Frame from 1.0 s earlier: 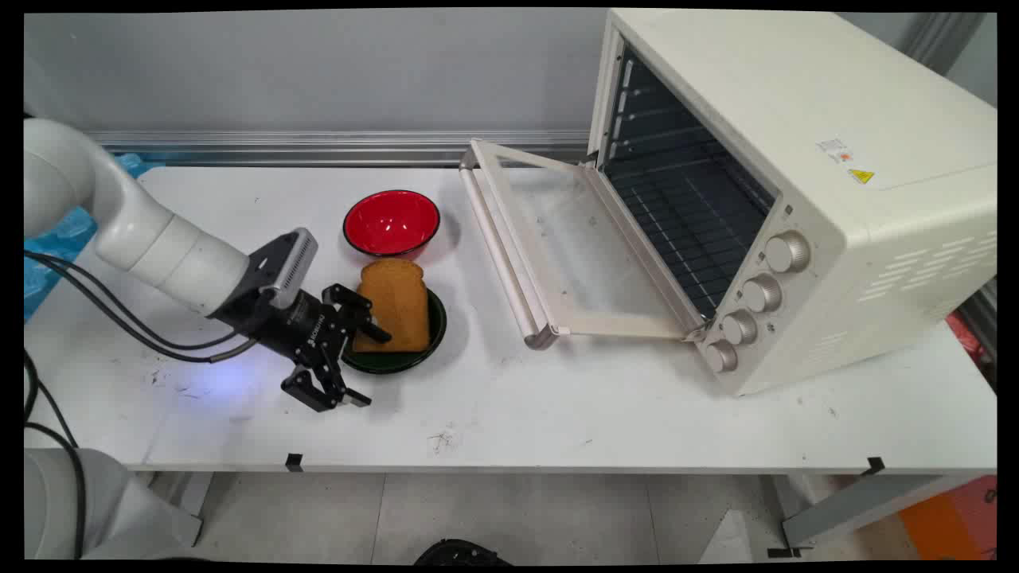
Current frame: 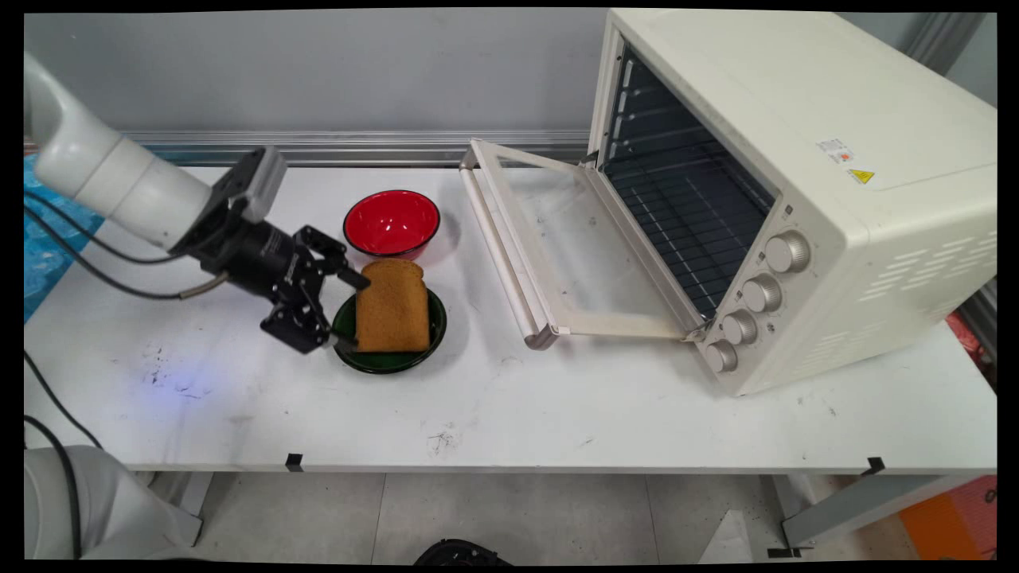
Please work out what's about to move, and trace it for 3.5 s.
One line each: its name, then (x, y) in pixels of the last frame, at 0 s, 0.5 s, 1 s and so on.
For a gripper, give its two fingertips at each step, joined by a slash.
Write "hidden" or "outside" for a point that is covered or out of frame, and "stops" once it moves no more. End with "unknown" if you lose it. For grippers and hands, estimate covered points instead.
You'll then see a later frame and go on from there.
black robot gripper: (368, 283)/(353, 344) (383, 250)/(379, 305) (422, 253)/(419, 286) (465, 263)/(462, 271) (488, 268)/(484, 276) (503, 269)/(500, 277) (520, 261)/(516, 269) (535, 253)/(530, 261)

